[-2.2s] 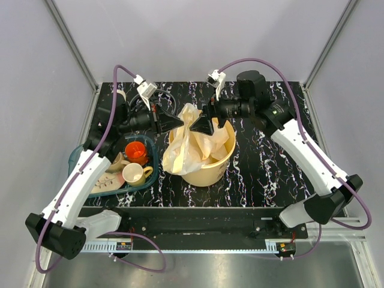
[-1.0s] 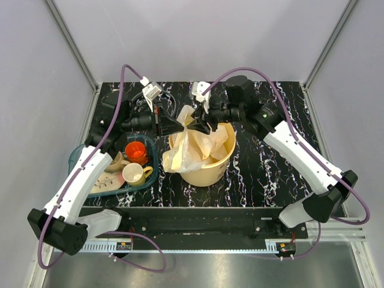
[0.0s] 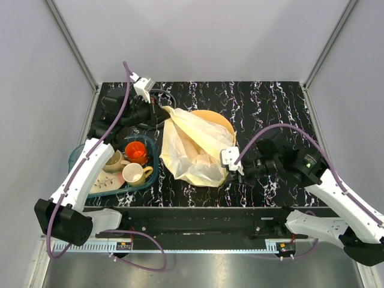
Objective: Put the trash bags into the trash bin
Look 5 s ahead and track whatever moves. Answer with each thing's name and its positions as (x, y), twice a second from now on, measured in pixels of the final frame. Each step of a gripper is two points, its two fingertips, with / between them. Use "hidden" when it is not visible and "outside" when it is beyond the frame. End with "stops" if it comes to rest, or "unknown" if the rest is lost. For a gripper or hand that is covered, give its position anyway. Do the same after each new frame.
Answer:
pale yellow plastic trash bag: (196, 148) (196, 145) (194, 144) (195, 145) (196, 143) (198, 142) (199, 142) (199, 142) (199, 143) (199, 142) (198, 138)
robot's left gripper: (171, 114)/(171, 114) (165, 125)/(165, 125) (159, 122)/(159, 122) (162, 132)/(162, 132) (162, 132)/(162, 132) (156, 134)/(161, 141) (175, 140)/(176, 147) (183, 140)/(183, 151) (187, 141)/(187, 143) (198, 124)/(198, 124) (198, 114)/(198, 114)
robot's right gripper: (224, 181)/(224, 181) (230, 183)/(230, 183) (232, 173)/(232, 173) (238, 172)/(238, 172) (248, 151)/(248, 151) (246, 166)/(257, 147) (235, 166)/(241, 149) (232, 166)/(238, 149) (231, 167)/(238, 148) (221, 161)/(230, 141) (226, 146)/(237, 129)

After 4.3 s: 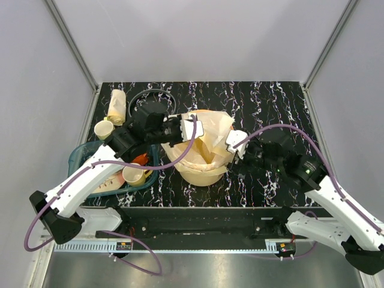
pale yellow plastic trash bag: (199, 143) (199, 139) (198, 136) (198, 134) (198, 133) (199, 133) (201, 134) (203, 138) (206, 136) (208, 131) (210, 126)
round yellow trash bin: (202, 148) (202, 147) (201, 145) (201, 144) (201, 144) (201, 144) (201, 144) (201, 145) (202, 142) (205, 136) (208, 130)
robot's left gripper: (194, 132)/(194, 132) (198, 114)/(198, 114) (196, 112)/(196, 112) (191, 109)/(191, 109) (185, 102)/(185, 102) (182, 97)/(182, 97) (182, 110)/(182, 110) (144, 105)/(150, 104) (168, 150)/(171, 149) (182, 139)/(184, 138) (158, 125)/(163, 122)
robot's right gripper: (226, 165)/(235, 144) (223, 149)/(233, 132) (222, 149)/(234, 130) (223, 131)/(228, 124) (233, 105)/(233, 105) (226, 104)/(226, 104) (225, 118)/(225, 118) (235, 129)/(235, 129) (236, 138)/(236, 138) (233, 142)/(233, 142) (235, 140)/(244, 138)

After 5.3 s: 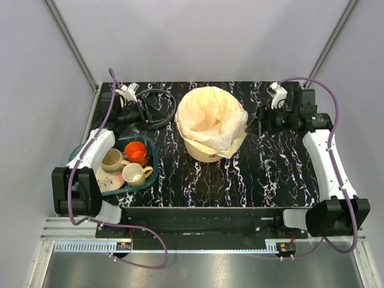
robot's left gripper: (162, 120)/(168, 117) (170, 119)/(175, 115) (173, 116)/(178, 112) (177, 120)/(180, 118) (178, 127)/(178, 127) (177, 135)/(177, 135) (151, 114)/(164, 117) (146, 100)/(156, 117) (178, 116)/(179, 126) (180, 124)/(180, 124) (179, 134)/(179, 134)
robot's right gripper: (246, 131)/(258, 128) (245, 121)/(254, 124) (242, 125)/(249, 129) (242, 127)/(245, 129) (245, 133)/(245, 133) (249, 144)/(249, 144) (253, 131)/(268, 128) (253, 125)/(264, 111) (241, 131)/(244, 124) (241, 131)/(241, 131) (238, 141)/(238, 141)

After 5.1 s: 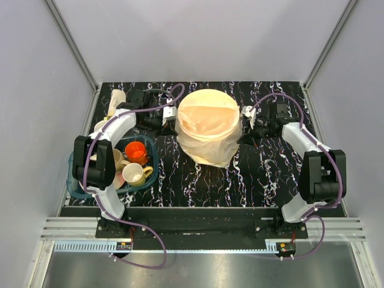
pale yellow plastic trash bag: (209, 128) (209, 127) (209, 127) (209, 127) (208, 128) (208, 128) (209, 128) (209, 132) (208, 135) (207, 138) (206, 140)
round yellow trash bin: (208, 127) (208, 127) (208, 127) (208, 127) (208, 127) (208, 127) (209, 127) (209, 131) (208, 132) stops
robot's left gripper: (178, 135)/(178, 135) (168, 120)/(169, 134) (180, 123)/(180, 127) (179, 133)/(179, 133) (170, 130)/(171, 140) (180, 119)/(180, 127) (181, 129)/(181, 129) (184, 145)/(184, 145) (163, 134)/(163, 143) (182, 125)/(182, 133) (182, 154)/(180, 164)
robot's right gripper: (238, 142)/(238, 142) (247, 136)/(252, 121) (237, 129)/(238, 126) (236, 142)/(236, 142) (240, 148)/(244, 134) (236, 128)/(238, 121) (236, 138)/(236, 138) (237, 140)/(237, 139) (251, 139)/(255, 126) (235, 147)/(238, 135) (243, 132)/(246, 117)

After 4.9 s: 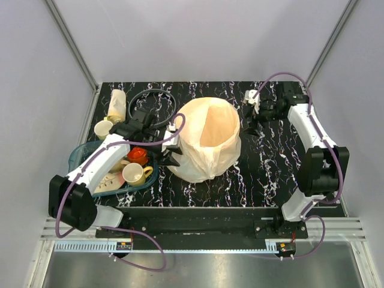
robot's left gripper: (182, 154)/(180, 164) (170, 121)/(170, 134) (180, 137)/(180, 137) (177, 144)/(177, 149) (170, 127)/(170, 143) (176, 125)/(176, 140) (177, 136)/(177, 136) (177, 144)/(177, 144) (171, 138)/(171, 149) (177, 126)/(177, 134) (178, 131)/(178, 131)
robot's right gripper: (243, 132)/(245, 117) (239, 137)/(241, 119) (238, 133)/(238, 131) (238, 147)/(238, 146) (239, 143)/(241, 124) (235, 134)/(235, 134) (235, 138)/(235, 138) (234, 149)/(234, 149) (237, 158)/(240, 145) (238, 140)/(242, 123) (238, 133)/(238, 133)

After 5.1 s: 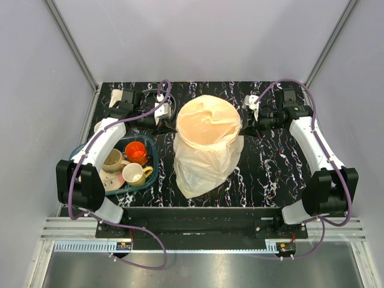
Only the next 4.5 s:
pale yellow plastic trash bag: (208, 146) (207, 152) (207, 155) (208, 155) (208, 153) (213, 150) (218, 150) (220, 152) stops
round yellow trash bin: (208, 133) (208, 134) (208, 134) (208, 134) (208, 134) (212, 139) (217, 143) (219, 145) stops
robot's left gripper: (178, 131)/(178, 131) (178, 139)/(178, 139) (175, 136)/(176, 143) (159, 121)/(163, 129) (157, 122)/(162, 129) (155, 122)/(160, 129) (155, 123)/(161, 130) stops
robot's right gripper: (238, 133)/(238, 133) (237, 141)/(237, 141) (238, 151)/(241, 139) (227, 116)/(232, 103) (207, 136)/(210, 127) (219, 161)/(218, 153) (228, 155)/(222, 147) (226, 144)/(220, 133) (215, 124)/(216, 110) (228, 153)/(228, 145)

